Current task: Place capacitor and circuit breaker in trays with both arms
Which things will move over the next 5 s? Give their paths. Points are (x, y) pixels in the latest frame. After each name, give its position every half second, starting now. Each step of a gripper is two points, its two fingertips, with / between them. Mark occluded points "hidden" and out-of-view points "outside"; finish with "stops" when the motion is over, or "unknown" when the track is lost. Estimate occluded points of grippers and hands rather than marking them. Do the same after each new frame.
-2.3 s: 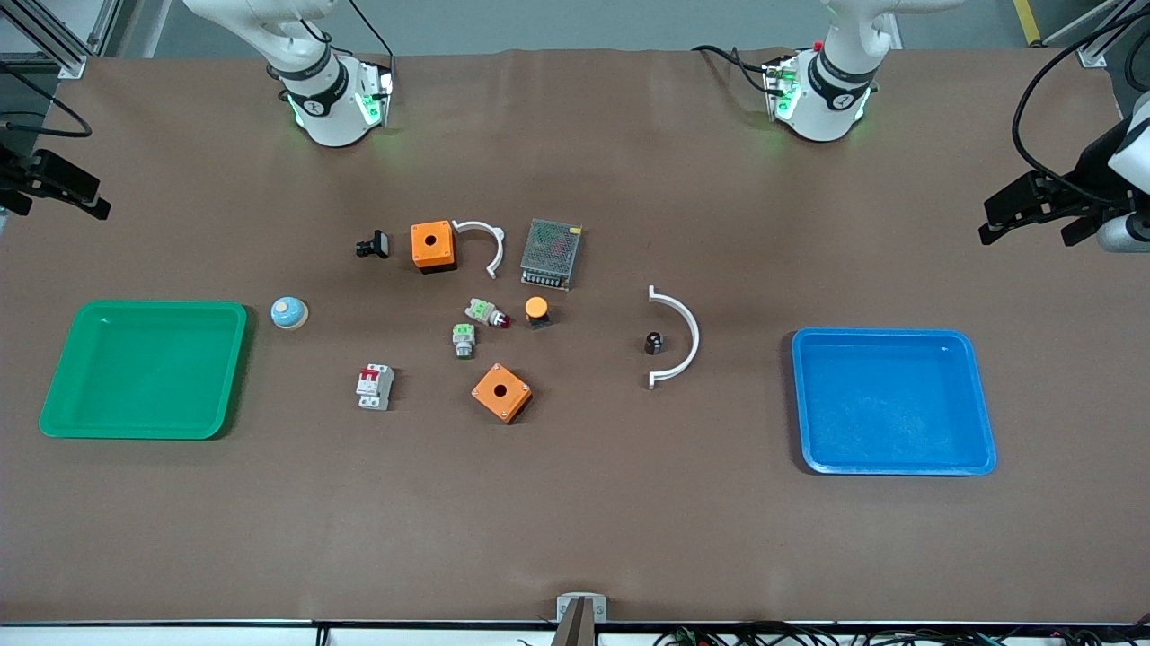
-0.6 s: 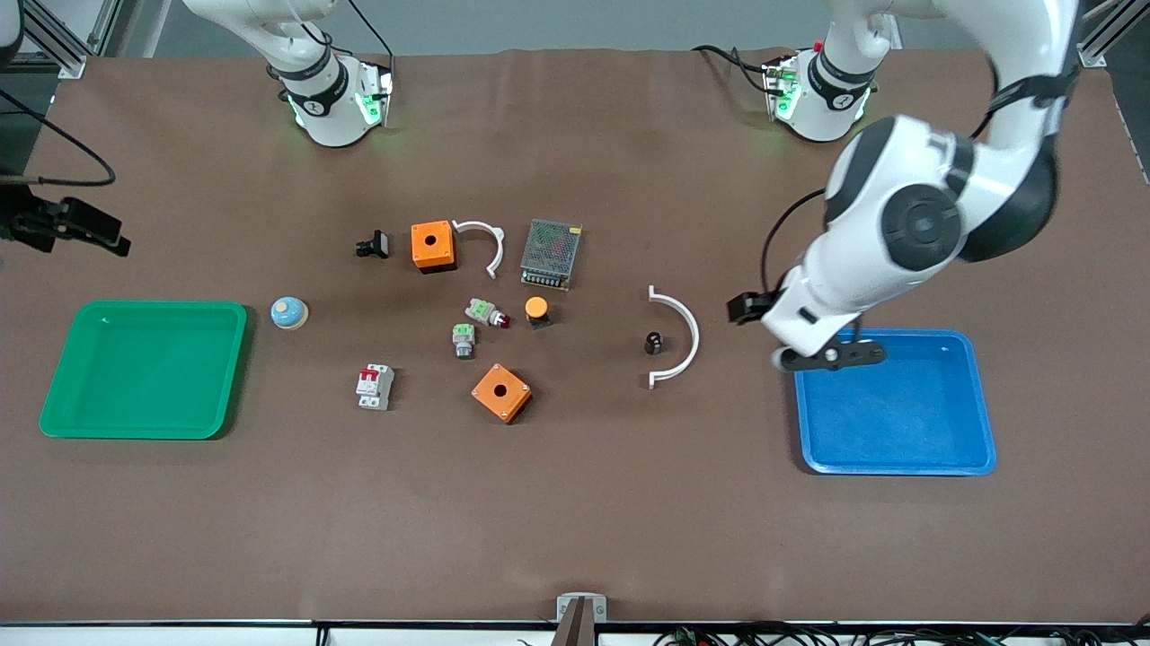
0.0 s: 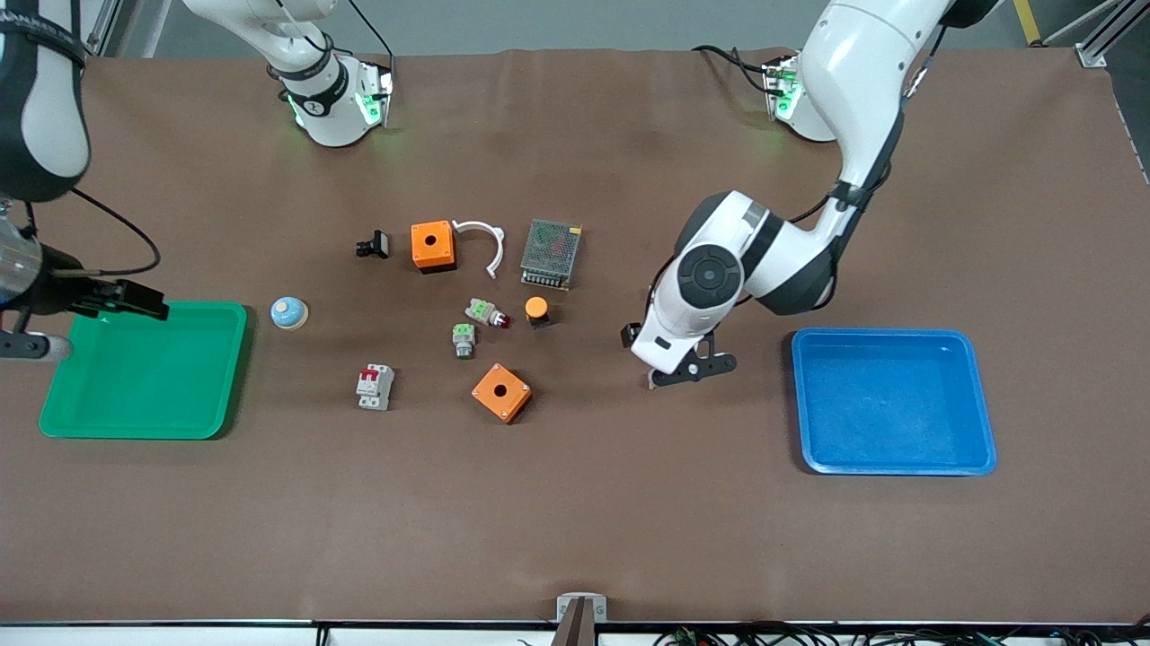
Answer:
white circuit breaker with red switches: (374, 386) (374, 386) (374, 386) (374, 386) (374, 386) (357, 388) (263, 389) (163, 380) (139, 367) (144, 367) (151, 368)
robot's left gripper: (638, 341)/(688, 331) (626, 338)/(673, 329) (629, 342)/(673, 334) (635, 344)/(668, 338) (643, 343)/(660, 340) (652, 356)/(669, 352) (711, 363)/(730, 358) (805, 378)/(824, 373) (863, 386)/(882, 382) (876, 401)/(894, 397) (881, 403)/(898, 399)
robot's right gripper: (101, 311)/(164, 314) (263, 346)/(318, 353) (325, 370)/(375, 374) (349, 386)/(395, 389) (357, 390)/(396, 393) (361, 393)/(381, 395) (253, 401)/(274, 404) (132, 378)/(153, 379) (125, 370)/(145, 371) (139, 373)/(158, 373) (135, 373)/(165, 374)

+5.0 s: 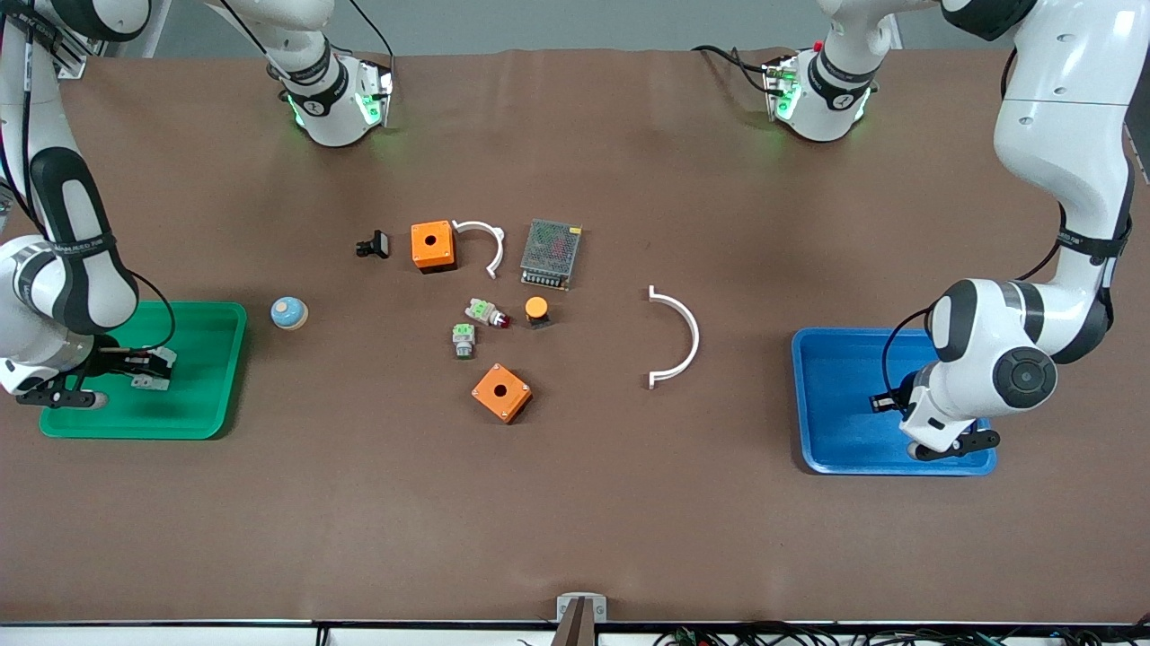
robot's left gripper: (880, 403)/(898, 399) (881, 401)/(898, 396) (880, 400)/(899, 395) (889, 397)/(939, 385) (952, 321)/(1011, 312) (1009, 258)/(1077, 249) (1026, 243)/(1097, 233) stops
robot's right gripper: (136, 372)/(164, 374) (101, 383)/(149, 383) (128, 384)/(180, 386) (138, 352)/(195, 351) (95, 309)/(159, 309) (76, 311)/(144, 311) (63, 282)/(134, 282) (52, 240)/(124, 239) (38, 219)/(112, 217) (53, 218)/(126, 215) (53, 214)/(126, 212)

